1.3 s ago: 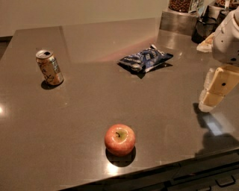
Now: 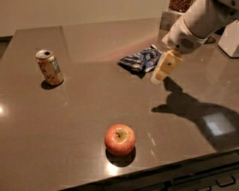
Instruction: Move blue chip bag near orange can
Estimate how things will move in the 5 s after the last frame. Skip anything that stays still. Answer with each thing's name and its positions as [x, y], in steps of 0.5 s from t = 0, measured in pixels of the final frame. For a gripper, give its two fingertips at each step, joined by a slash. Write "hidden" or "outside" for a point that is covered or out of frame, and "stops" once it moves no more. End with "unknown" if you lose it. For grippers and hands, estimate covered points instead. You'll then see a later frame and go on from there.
blue chip bag: [146, 60] [146, 60] [146, 60] [146, 60] [145, 58] [141, 59] [131, 59] [114, 58] [100, 61] [89, 66] [78, 72]
robot gripper: [155, 81]/[163, 40] [143, 77]/[154, 43] [131, 74]/[144, 47] [132, 72]/[144, 49] [134, 67]/[142, 53] [133, 62]/[136, 57] [126, 59]/[127, 55] [110, 58]/[110, 54] [97, 60]/[97, 56] [87, 65]/[85, 61] [76, 70]/[74, 65]

